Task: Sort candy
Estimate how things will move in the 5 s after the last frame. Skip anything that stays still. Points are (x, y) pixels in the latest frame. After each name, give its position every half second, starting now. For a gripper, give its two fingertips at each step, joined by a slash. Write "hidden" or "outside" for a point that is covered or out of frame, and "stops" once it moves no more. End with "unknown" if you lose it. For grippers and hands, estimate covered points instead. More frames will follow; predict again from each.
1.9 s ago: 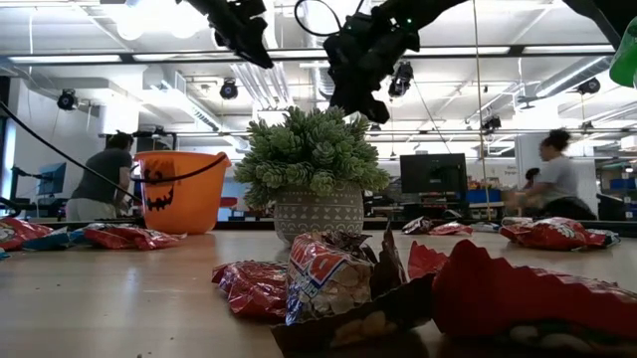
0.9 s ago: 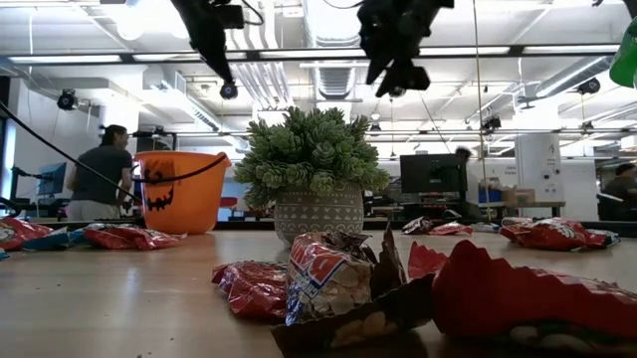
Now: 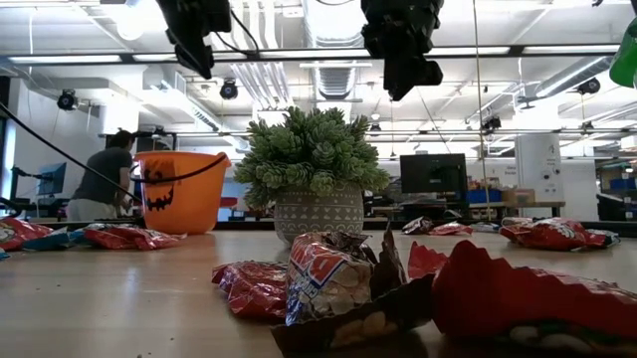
red candy packet: (132, 237) (132, 237) (132, 237) (132, 237) (132, 237) (132, 237) (132, 237) (132, 237) (134, 238) (137, 226) (176, 171)
robot's left gripper: (208, 76)/(206, 67) (184, 75)/(180, 62) (163, 96)/(158, 79) (147, 126)/(138, 109) (168, 162)/(160, 148) (169, 188)/(159, 179) (153, 221)/(145, 215) (150, 229)/(136, 224) (143, 256)/(133, 255) (137, 244)/(137, 244) (196, 172)/(196, 172)
robot's right gripper: (389, 89)/(397, 99) (393, 88)/(400, 98) (437, 27)/(444, 40) (459, 11)/(465, 23) (466, 21)/(471, 31) stops

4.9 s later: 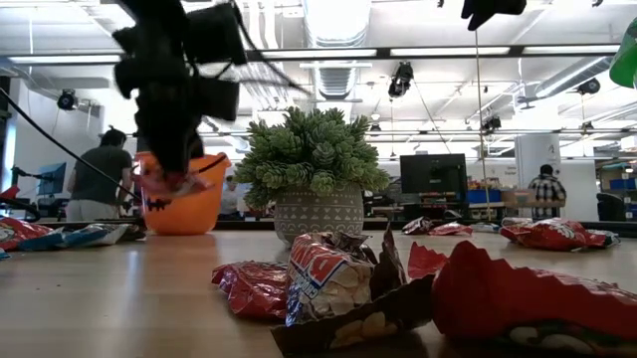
red candy packet: (172, 183) (192, 123) (199, 91) (193, 97) (191, 100) (188, 105) (179, 111) hidden hidden hidden hidden
robot's left gripper: (183, 189)/(183, 189) (211, 113)/(211, 113) (202, 92)/(202, 92) (199, 100)/(199, 100) (194, 102)/(194, 102) (191, 106)/(191, 106) (182, 111)/(182, 111) (186, 110)/(190, 108) stops
robot's right gripper: (464, 20)/(470, 31) (454, 30)/(461, 37) (422, 42)/(431, 49) (411, 70)/(420, 74) (429, 85)/(437, 86) (438, 89)/(446, 90) (437, 87)/(446, 88) (436, 86)/(445, 87) (422, 82)/(430, 87) (457, 92)/(466, 96) (459, 99)/(476, 104)

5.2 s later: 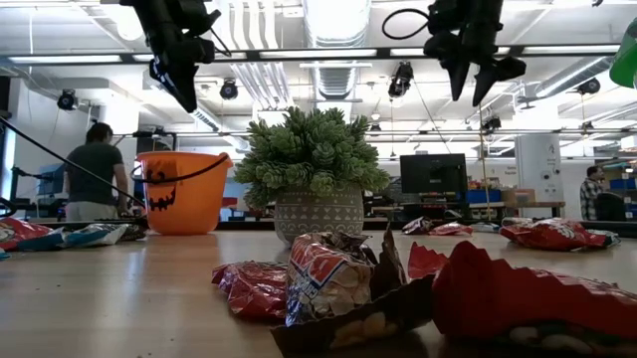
small brown wrapped candy: (518, 225) (518, 225) (518, 225) (518, 225) (518, 225) (518, 225) (518, 225) (518, 224) (518, 224) (495, 198) (441, 139)
robot's right gripper: (457, 101)/(474, 106) (459, 100)/(479, 106) (471, 116)/(496, 117) (486, 163)/(517, 163) (502, 194)/(535, 193) (499, 201)/(535, 201) (515, 214)/(552, 213) (505, 227)/(542, 229) (518, 232)/(529, 233) (491, 198)/(492, 198) (438, 140)/(438, 141)

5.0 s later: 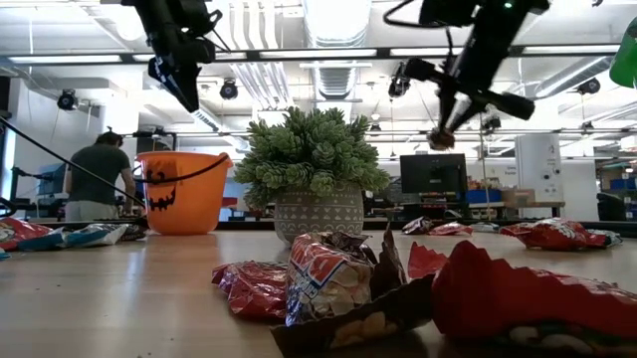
small brown wrapped candy: (441, 139) (408, 108) (367, 111) (333, 113) hidden hidden hidden hidden hidden hidden hidden
robot's left gripper: (192, 109)/(196, 108) (199, 107)/(204, 105) (203, 105)/(207, 104) (202, 105)/(206, 104) (191, 106)/(195, 105) (186, 73)/(192, 70) (162, 78)/(167, 69) (144, 79)/(149, 67) (169, 68)/(170, 46) (109, 45)/(106, 15) (46, 96)/(21, 70)
robot's right gripper: (438, 140)/(438, 141) (404, 109)/(404, 109) (351, 116)/(351, 116) (321, 112)/(322, 113) (314, 105)/(322, 115) (319, 96)/(328, 109) (351, 101)/(362, 110) (380, 81)/(390, 89) (407, 79)/(417, 86) (418, 80)/(428, 87) (420, 81)/(430, 88)

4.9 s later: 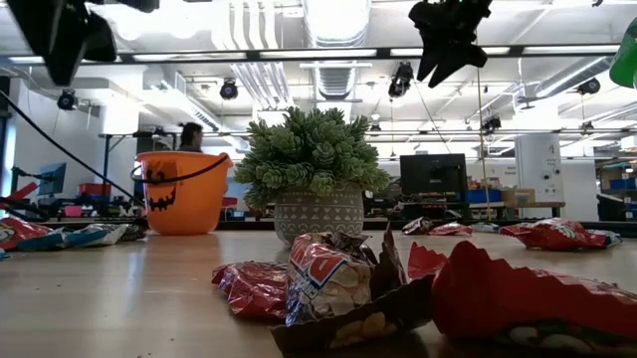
blue and white candy bar: (2, 255) (2, 255) (2, 255) (2, 255) (9, 255) (10, 234) (28, 143) (132, 103) (215, 111) (263, 82) (294, 64)
robot's left gripper: (57, 85)/(37, 59) (12, 145)/outside outside outside outside outside outside (136, 106)/(136, 106) (216, 119)/(216, 119) (263, 86)/(263, 86) (294, 73)/(294, 73)
robot's right gripper: (420, 81)/(429, 88) (419, 80)/(430, 87) (419, 69)/(430, 78) (417, 64)/(429, 74) (418, 64)/(429, 74) (418, 64)/(430, 74) (420, 60)/(431, 70) (425, 67)/(436, 74) (429, 73)/(439, 78) (409, 59)/(417, 68) (379, 22)/(383, 37)

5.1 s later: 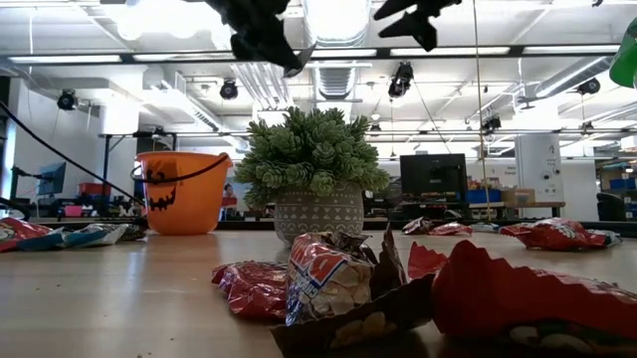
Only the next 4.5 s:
blue and white candy bar: (300, 61) (300, 53) (301, 48) (301, 48) (301, 48) (339, 46) (388, 44) (436, 42) hidden hidden
robot's left gripper: (297, 66)/(297, 66) (300, 54)/(300, 54) (300, 53)/(300, 53) (302, 50)/(302, 50) (302, 51)/(302, 51) (295, 53)/(296, 50) (259, 69)/(257, 60) (214, 73)/(210, 63) (187, 42)/(181, 30) (178, 40)/(174, 26)
robot's right gripper: (372, 21)/(375, 36) (326, 22)/(329, 38) (311, 27)/(315, 44) (300, 37)/(305, 53) (302, 48)/(303, 50) (317, 45)/(318, 46) (369, 53)/(369, 55) (428, 36)/(429, 37) outside outside

